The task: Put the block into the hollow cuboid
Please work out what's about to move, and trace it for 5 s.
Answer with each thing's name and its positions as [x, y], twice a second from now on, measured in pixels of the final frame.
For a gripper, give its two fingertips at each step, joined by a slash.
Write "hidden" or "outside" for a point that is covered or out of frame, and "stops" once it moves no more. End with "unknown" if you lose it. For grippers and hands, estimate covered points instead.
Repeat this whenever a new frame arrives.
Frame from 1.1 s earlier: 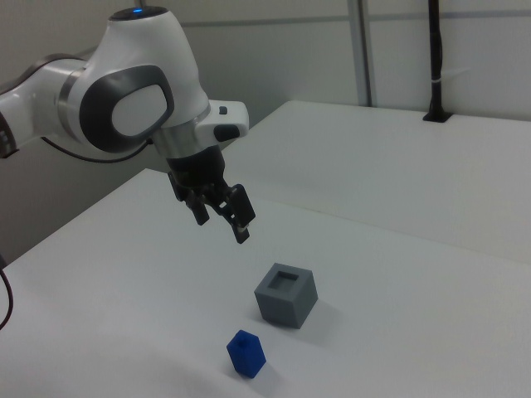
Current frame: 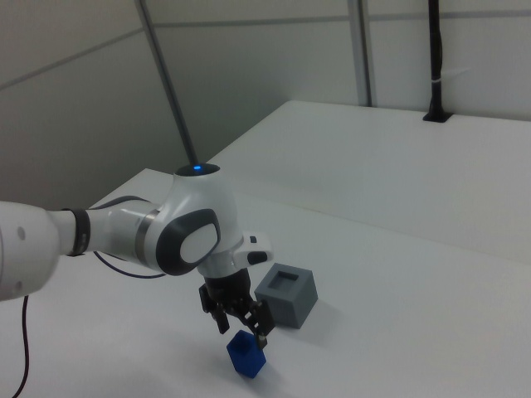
blue block: [246, 354] [246, 354] [243, 338] [254, 312] [269, 286] [280, 266] [275, 270] stops
gripper: [262, 346]/[228, 332] [262, 358]/[233, 345] [248, 351]/[229, 344] [269, 271]/[250, 264] [291, 266]/[271, 261] [288, 264]/[269, 260] [283, 269]/[264, 266] stops

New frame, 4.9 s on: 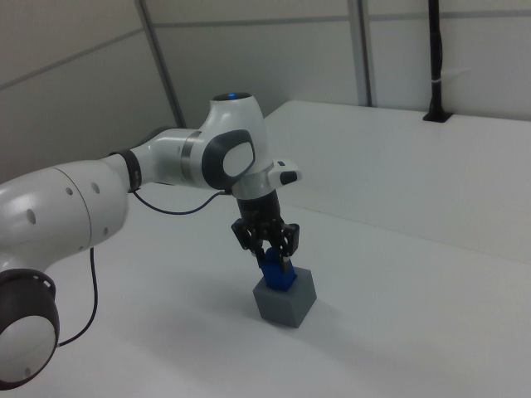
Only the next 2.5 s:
gripper: [286, 270]/[266, 267] [290, 273]/[262, 268] [289, 269]/[262, 264] [285, 270]/[264, 265] [286, 263]/[262, 258] [269, 230]/[231, 218]

